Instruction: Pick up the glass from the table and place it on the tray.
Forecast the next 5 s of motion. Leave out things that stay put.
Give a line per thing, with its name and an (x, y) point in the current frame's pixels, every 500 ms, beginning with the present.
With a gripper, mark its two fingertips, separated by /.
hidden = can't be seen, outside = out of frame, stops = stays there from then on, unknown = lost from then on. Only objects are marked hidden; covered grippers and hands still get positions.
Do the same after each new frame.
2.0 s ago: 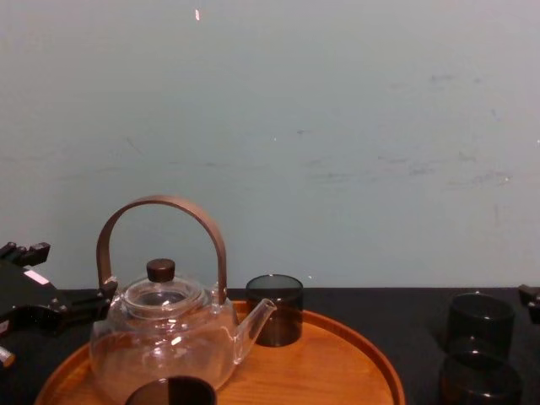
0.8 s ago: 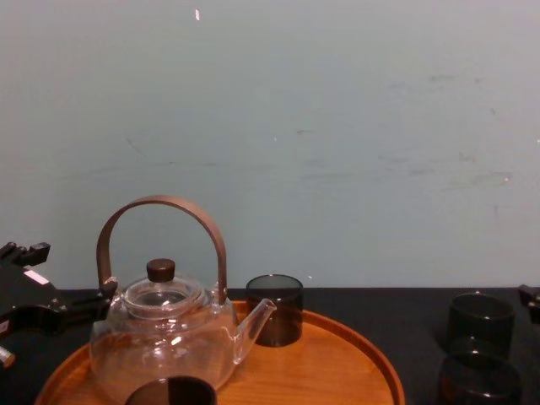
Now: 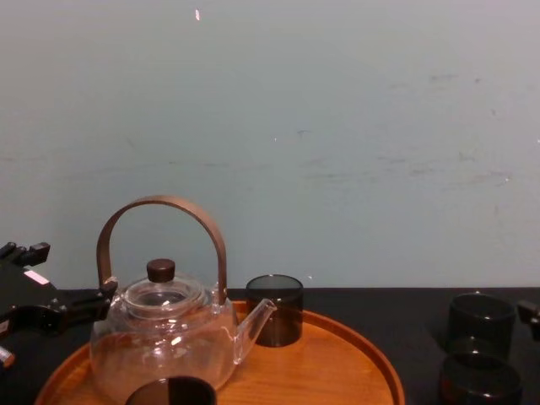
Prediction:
right gripper: (521, 310)/(538, 280) (529, 334)/(538, 302) (527, 373)/(538, 335) (517, 397)/(538, 359) outside outside (476, 403)/(522, 375) (455, 403)/(503, 372) (443, 403)/(494, 365) (444, 403)/(493, 365) (438, 401)/(487, 360)

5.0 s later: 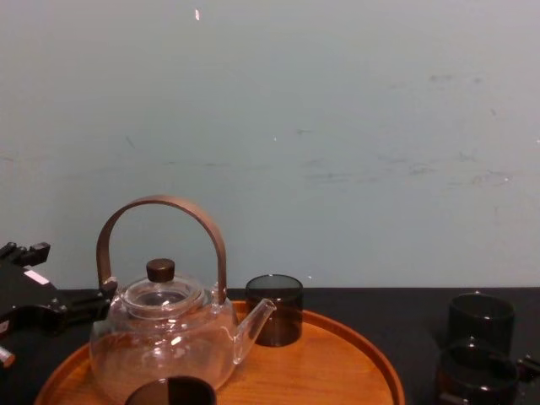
dark smoked glass: (477, 378) (418, 360) (378, 363) (342, 372) (307, 380) (297, 385) (293, 388) (289, 392) stops
right gripper: (442, 403)/(491, 362) (382, 376)/(432, 332) (345, 380)/(392, 337) (313, 391)/(358, 349) (281, 403)/(323, 362) (272, 403)/(313, 370) (268, 403)/(309, 377) (264, 403)/(305, 383) (262, 403)/(304, 386) (260, 403)/(307, 386) (276, 403)/(322, 383)

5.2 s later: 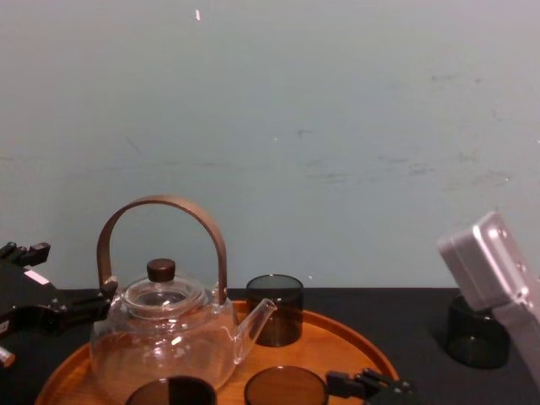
dark smoked glass: (480, 330) (480, 330) (480, 330) (480, 330) (480, 330) (480, 330) (480, 330) (479, 330) (479, 329) (483, 327) (468, 318)
right gripper: (282, 403)/(328, 382) (380, 384)/(424, 357) (479, 362)/(521, 331) (502, 348)/(538, 318) (496, 341)/(538, 316) (483, 338)/(535, 320) (462, 335)/(511, 317) (447, 336)/(495, 315) (443, 334)/(490, 313) (449, 332)/(492, 312) (433, 324)/(475, 303)

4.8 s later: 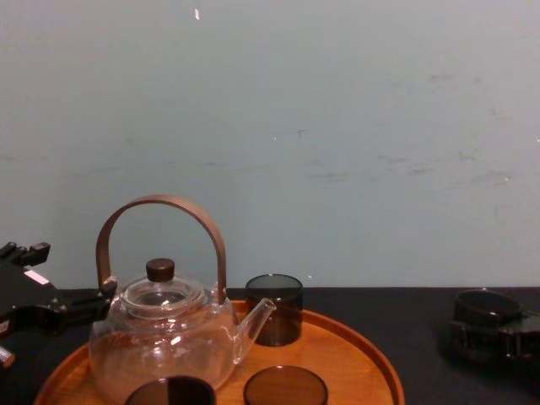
dark smoked glass: (486, 327) (440, 305) (397, 311) (375, 317) (352, 323) (340, 330) (336, 338) (337, 342) (337, 345) stops
right gripper: (452, 332)/(493, 311) (404, 313)/(449, 292) (362, 321)/(405, 296) (340, 329)/(385, 302) (318, 337)/(364, 308) (307, 344)/(352, 315) (304, 351)/(346, 322) (304, 354)/(346, 326) (305, 354)/(349, 327) (307, 354)/(352, 327) (329, 361)/(378, 334)

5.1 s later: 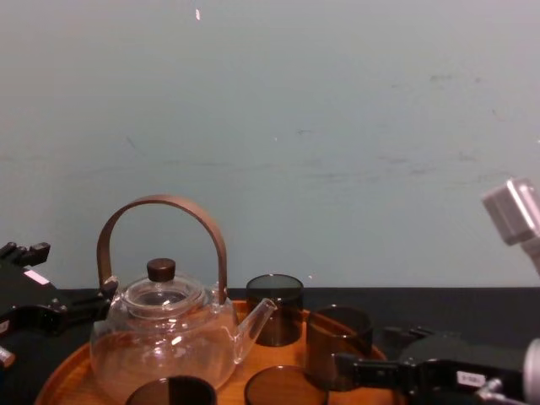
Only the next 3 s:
right gripper: (335, 363)/(385, 336) (403, 350)/(453, 323) (447, 327)/(497, 305) (491, 305)/(538, 287) stops

